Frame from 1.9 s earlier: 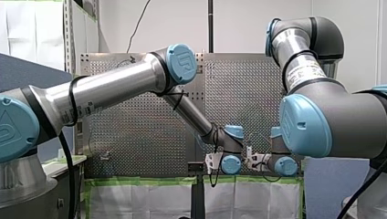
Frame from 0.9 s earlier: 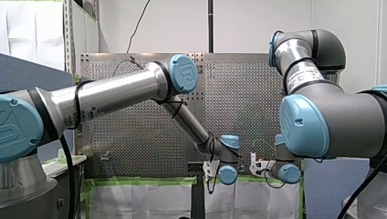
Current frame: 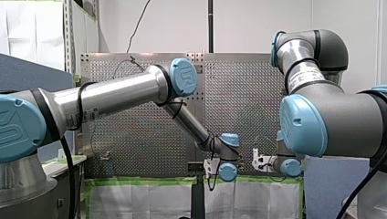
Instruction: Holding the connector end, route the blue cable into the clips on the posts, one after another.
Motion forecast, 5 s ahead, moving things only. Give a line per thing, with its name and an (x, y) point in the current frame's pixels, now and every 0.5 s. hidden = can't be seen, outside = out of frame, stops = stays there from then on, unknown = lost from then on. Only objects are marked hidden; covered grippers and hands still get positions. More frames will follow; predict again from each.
blue cable: (145, 115) (145, 115) (146, 115) (147, 115) (149, 115) (151, 115) (152, 114) stops
robot's left gripper: (232, 160) (233, 156) (230, 153) (233, 154) (233, 169) (240, 168) (237, 162) (237, 161) (234, 158) (232, 159) (238, 160)
robot's right gripper: (264, 161) (268, 159) (271, 156) (272, 159) (273, 169) (269, 170) (269, 164) (271, 152) stops

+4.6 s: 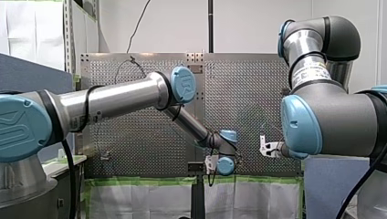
robot's left gripper: (234, 159) (239, 159) (244, 160) (242, 162) (240, 162) (238, 157) (236, 157) (239, 157) (237, 154) (231, 154) (229, 162)
robot's right gripper: (269, 150) (269, 150) (268, 150) (270, 160) (270, 157) (270, 150) (270, 149) (271, 148) (271, 145) (268, 143) (266, 147)

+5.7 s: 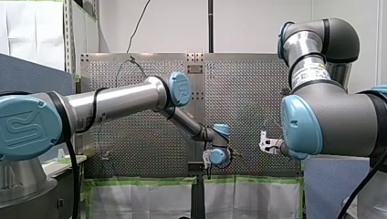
robot's left gripper: (231, 153) (224, 152) (223, 152) (226, 153) (225, 157) (233, 158) (241, 160) (240, 158) (238, 156) (237, 157) (237, 159)
robot's right gripper: (267, 144) (267, 146) (268, 146) (267, 148) (266, 148) (266, 148) (266, 148) (266, 148) (266, 148) (267, 151) (271, 158)

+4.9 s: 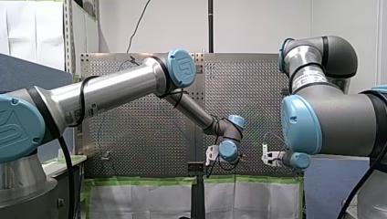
blue cable: (160, 109) (159, 111) (159, 112) (157, 113) (154, 115) stops
robot's left gripper: (236, 159) (234, 164) (238, 165) (240, 160) (236, 163) (234, 164) (232, 167) (233, 171) (238, 169) stops
robot's right gripper: (271, 158) (272, 154) (274, 157) (271, 156) (260, 154) (256, 158) stops

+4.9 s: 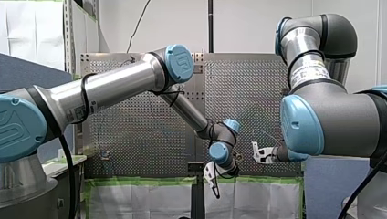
robot's left gripper: (236, 171) (233, 170) (232, 178) (229, 177) (232, 179) (229, 179) (227, 177) (226, 178) (225, 175) (226, 175) (222, 174)
robot's right gripper: (257, 158) (257, 158) (257, 158) (256, 158) (256, 158) (255, 158) (254, 158) (251, 157) (249, 156) (249, 156) (254, 156)

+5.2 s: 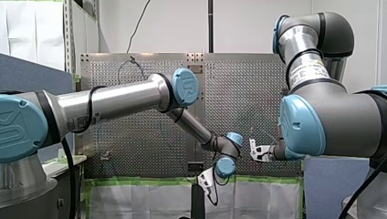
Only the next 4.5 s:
robot's left gripper: (222, 174) (225, 169) (226, 168) (226, 167) (226, 162) (229, 162) (231, 161) stops
robot's right gripper: (255, 156) (254, 156) (255, 157) (257, 157) (262, 163) (265, 160) stops

